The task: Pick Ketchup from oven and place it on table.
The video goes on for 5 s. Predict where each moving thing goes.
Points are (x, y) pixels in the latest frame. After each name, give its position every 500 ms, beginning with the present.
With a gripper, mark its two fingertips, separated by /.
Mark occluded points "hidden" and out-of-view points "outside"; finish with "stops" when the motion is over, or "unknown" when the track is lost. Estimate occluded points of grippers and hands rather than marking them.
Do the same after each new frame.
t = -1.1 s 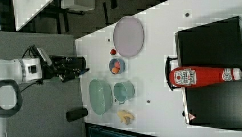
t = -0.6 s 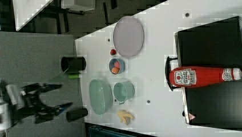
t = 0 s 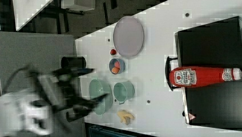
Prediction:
red ketchup bottle: (204, 77) (204, 77) (204, 77) (204, 76) (204, 77) (179, 74) (111, 59) (102, 63) (117, 69) (143, 74) (147, 75)
black robot gripper: (95, 70)/(109, 94) (154, 67)/(162, 93) (186, 63)/(188, 89) (187, 66)/(188, 88) (188, 68)/(188, 88) (163, 65)/(167, 86) (100, 53)/(106, 74) (95, 62)/(101, 75) (110, 69)/(115, 78) (134, 73)/(140, 82) (131, 71)/(138, 81)

